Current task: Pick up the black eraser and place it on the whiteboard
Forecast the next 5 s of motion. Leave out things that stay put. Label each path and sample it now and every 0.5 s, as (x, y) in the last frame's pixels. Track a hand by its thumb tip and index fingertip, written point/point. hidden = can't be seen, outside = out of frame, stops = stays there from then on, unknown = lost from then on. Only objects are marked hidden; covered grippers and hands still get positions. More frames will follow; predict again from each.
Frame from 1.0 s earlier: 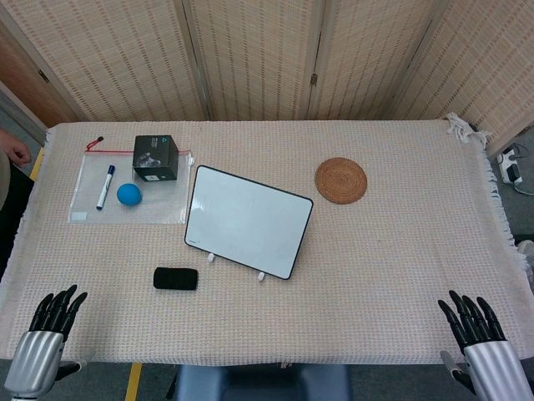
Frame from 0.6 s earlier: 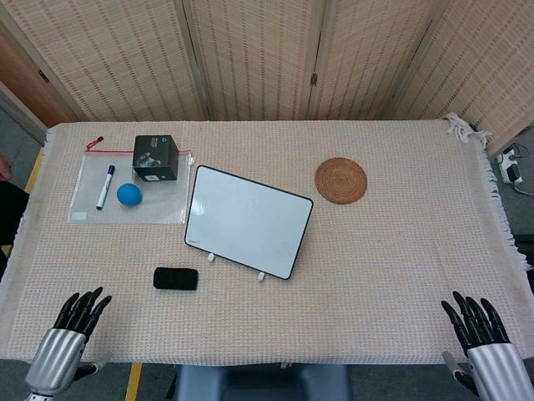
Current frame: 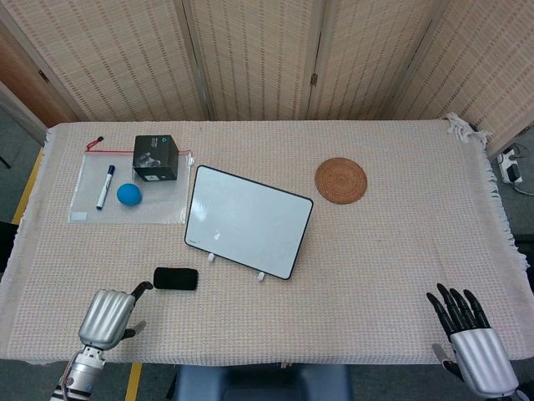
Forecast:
black eraser: (175, 279) (175, 279) (175, 279) (175, 279) (182, 271) (201, 251) (232, 240) (239, 235) stops
left robot hand: (144, 322)/(152, 287) (161, 307)/(170, 265) (168, 297)/(176, 260) (165, 294)/(172, 261) (170, 288)/(176, 254) (184, 273)/(195, 237) (216, 255)/(229, 227) (224, 248)/(239, 221) (226, 246)/(241, 218) (226, 248)/(240, 217) (224, 253)/(238, 216)
right robot hand: (434, 344)/(427, 293) (436, 340)/(431, 289) (440, 336)/(436, 285) (440, 333)/(436, 282) (439, 334)/(434, 284) (439, 336)/(435, 285) (444, 334)/(442, 282) (448, 332)/(448, 279) stops

